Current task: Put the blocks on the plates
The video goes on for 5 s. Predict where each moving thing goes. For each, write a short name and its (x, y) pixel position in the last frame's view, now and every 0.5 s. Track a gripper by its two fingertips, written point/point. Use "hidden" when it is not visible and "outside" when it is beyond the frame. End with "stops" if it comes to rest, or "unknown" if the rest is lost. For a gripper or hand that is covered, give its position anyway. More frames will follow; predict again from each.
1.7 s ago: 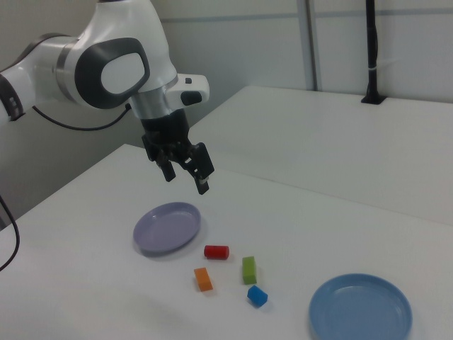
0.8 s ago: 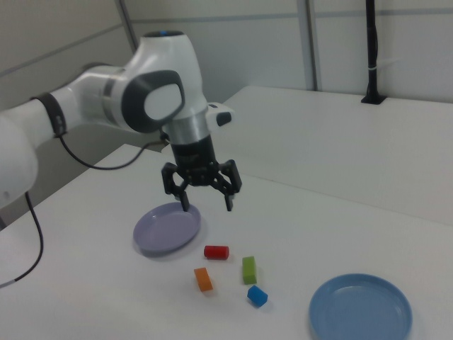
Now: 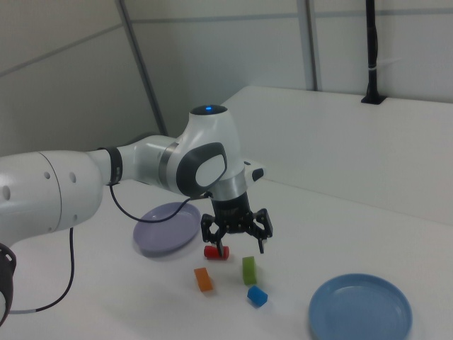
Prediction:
green block: (249, 271) (249, 271) (248, 271) (260, 273) (291, 278) (322, 283) (335, 306) (345, 314) (354, 319) stops
gripper: (261, 251)/(224, 253) (267, 267)/(231, 270) (261, 274)/(231, 275) (255, 270)/(243, 270) (279, 262)/(266, 262) (331, 282)/(316, 279) (348, 312)/(333, 307) (355, 310)/(327, 300) (302, 257)/(263, 251) (239, 255)/(202, 259) (218, 272)/(187, 280)

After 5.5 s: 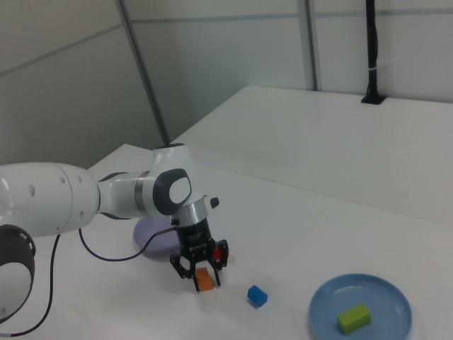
orange block: (204, 279) (239, 268) (275, 256) (307, 257) (335, 275) (362, 292) (378, 301) stops
blue cube: (257, 296) (257, 296) (257, 296) (257, 296) (257, 296) (257, 296) (257, 296) (257, 296) (257, 296) (256, 293) (231, 258)
gripper: (220, 283)/(199, 289) (221, 278)/(208, 282) (269, 265)/(255, 265) (331, 262)/(318, 258) (373, 307)/(359, 300) (384, 317)/(354, 302) (342, 293)/(305, 272) (268, 297)/(241, 275) (267, 305)/(242, 286) (265, 299)/(252, 289) (260, 278)/(249, 271)

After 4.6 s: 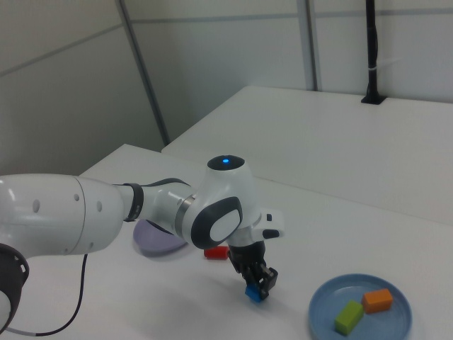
blue cube: (256, 293) (224, 248) (187, 228) (169, 229) (169, 233) stops
gripper: (265, 297)/(254, 289) (248, 259)/(237, 253) (190, 223)/(179, 220) (177, 233)/(166, 231) (180, 225)/(158, 220) (212, 221)/(185, 216) (226, 240)/(193, 243) (231, 256)/(199, 258) (229, 262)/(209, 263) (234, 256)/(201, 257) (231, 251)/(200, 253)

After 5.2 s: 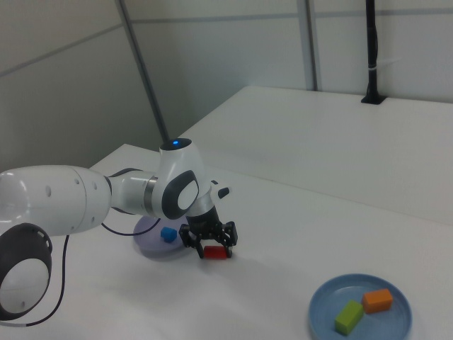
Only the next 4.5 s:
red cylinder: (215, 252) (197, 240) (178, 228) (167, 219) (181, 220) (182, 218) (183, 216) stops
gripper: (230, 255)/(204, 256) (230, 247)/(209, 247) (183, 224)/(164, 222) (178, 224)/(160, 221) (185, 217)/(160, 212) (203, 212)/(180, 202) (197, 202)/(171, 190) (202, 207)/(172, 193) (197, 207)/(167, 194) unknown

